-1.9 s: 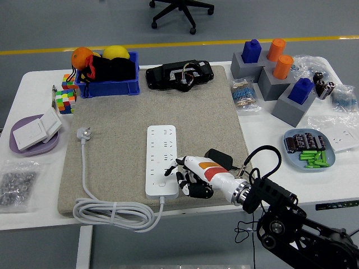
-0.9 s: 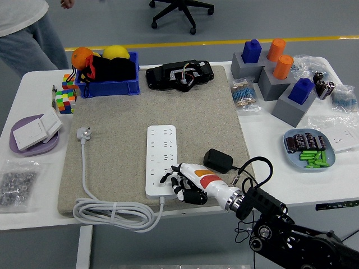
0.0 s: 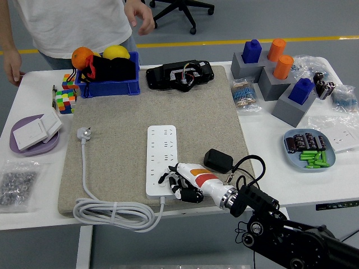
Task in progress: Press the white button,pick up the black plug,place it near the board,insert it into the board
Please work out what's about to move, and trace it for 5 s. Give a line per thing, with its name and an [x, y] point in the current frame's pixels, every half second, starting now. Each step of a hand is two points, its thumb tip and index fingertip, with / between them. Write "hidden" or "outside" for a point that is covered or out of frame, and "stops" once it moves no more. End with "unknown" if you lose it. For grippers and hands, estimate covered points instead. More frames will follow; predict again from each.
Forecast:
white and black robot hand: [171, 178]/[159, 183] [171, 181]/[159, 186] [170, 182]/[158, 187] [172, 178]/[162, 185] [169, 178]/[160, 185] [170, 177]/[161, 184] [172, 176]/[163, 182] [171, 178]/[161, 184] [172, 179]/[157, 174] [173, 170]/[155, 160] [181, 179]/[164, 174]
human hand on the left: [17, 80]/[18, 85] [49, 40]/[54, 44] [70, 17]/[72, 20] [62, 22]/[64, 26] [63, 26]/[65, 30] [63, 29]/[66, 34] [63, 32]/[65, 36] stops
human hand on the right: [134, 25]/[140, 34] [141, 102]/[168, 106] [145, 133]/[178, 137] stops

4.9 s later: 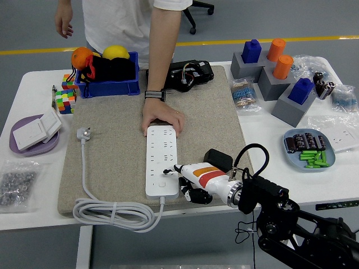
white and black robot hand: [181, 178]/[164, 172] [181, 183]/[163, 180] [178, 185]/[161, 183] [179, 186]/[162, 186] [171, 178]/[153, 176] [185, 165]/[177, 145] [199, 160]/[203, 119] [210, 172]/[218, 133] [214, 170]/[218, 143] [214, 171]/[221, 151] [215, 169]/[222, 152]
human hand on the left: [65, 34]/[67, 38] [66, 35]/[68, 39] [66, 35]/[69, 39] [66, 35]/[68, 40] [65, 37]/[67, 41] [41, 59]/[49, 65] [21, 77]/[35, 83] stops

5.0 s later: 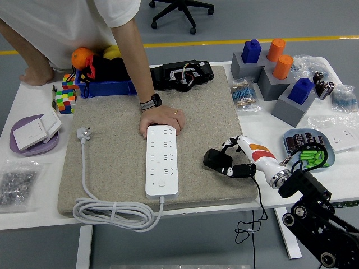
black power adapter plug: [218, 160] [215, 162] [217, 159] [204, 148] [183, 152] [181, 161] [177, 164] [175, 165] stops
white and black robot hand: [215, 169]/[222, 152] [214, 171]/[217, 155] [215, 169]/[217, 152] [203, 159]/[204, 141] [184, 163]/[182, 142] [182, 171]/[177, 150] [179, 174]/[173, 153] [177, 175]/[170, 155] stops

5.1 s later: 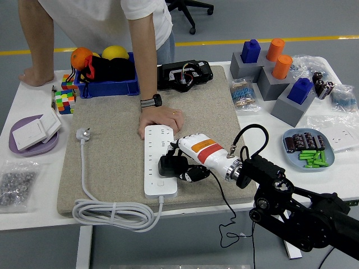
white and black robot hand: [176, 175]/[167, 156] [172, 177]/[160, 159] [172, 178]/[162, 159] [171, 178]/[161, 159] [167, 184]/[154, 150] [169, 170]/[160, 127] [204, 126]/[207, 89] [284, 88]/[294, 65] outside outside outside
human hand on the right: [142, 138]/[176, 134] [142, 139]/[175, 134] [143, 139]/[176, 134] [143, 139]/[176, 134] [143, 139]/[175, 135] [142, 122]/[172, 117] [141, 48]/[154, 46] outside outside outside outside

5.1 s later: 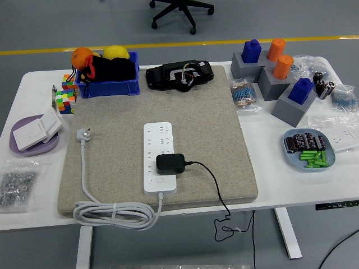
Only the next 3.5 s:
white and black robot hand: outside outside outside outside outside [340, 67]/[350, 44] [334, 70]/[346, 45] [332, 72]/[344, 48]

